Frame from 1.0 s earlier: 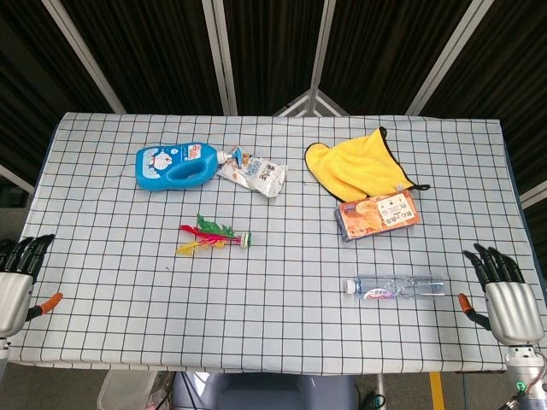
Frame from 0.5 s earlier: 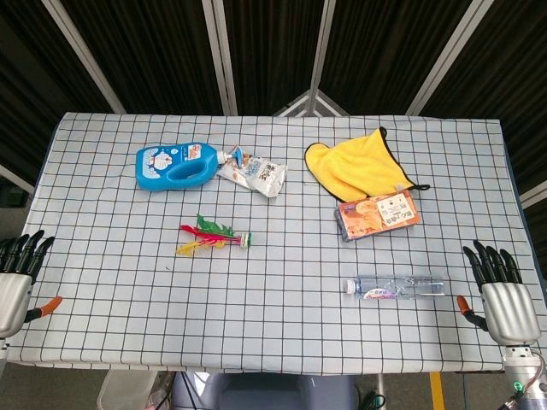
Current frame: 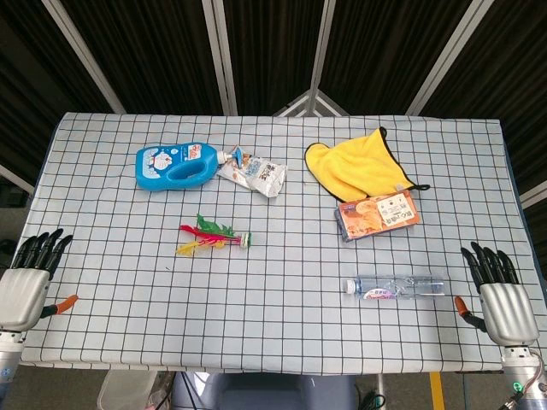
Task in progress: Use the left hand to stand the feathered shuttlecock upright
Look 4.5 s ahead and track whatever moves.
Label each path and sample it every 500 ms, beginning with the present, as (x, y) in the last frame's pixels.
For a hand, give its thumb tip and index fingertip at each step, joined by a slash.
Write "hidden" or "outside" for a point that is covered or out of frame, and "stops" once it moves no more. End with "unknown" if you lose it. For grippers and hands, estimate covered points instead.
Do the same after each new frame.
colorful feathered shuttlecock: (216, 237) (216, 237) (216, 237) (216, 237) (217, 237) (220, 238) (223, 231) (215, 222) (225, 236) (224, 231)
left robot hand: (76, 296)/(71, 236) (134, 266)/(136, 248) (166, 254)/(168, 236) (174, 235)/(175, 219) (186, 236)/(191, 220) (191, 237)/(197, 225) (195, 227)/(201, 214) (202, 214)/(209, 199) (193, 220)/(202, 201) (174, 229)/(184, 207)
right robot hand: (457, 298)/(462, 249) (457, 297)/(464, 247) (462, 297)/(470, 247) (467, 296)/(479, 245) (470, 296)/(484, 244) (472, 295)/(488, 243) (473, 295)/(489, 244) (473, 295)/(490, 244) (473, 296)/(489, 245) (471, 297)/(485, 246)

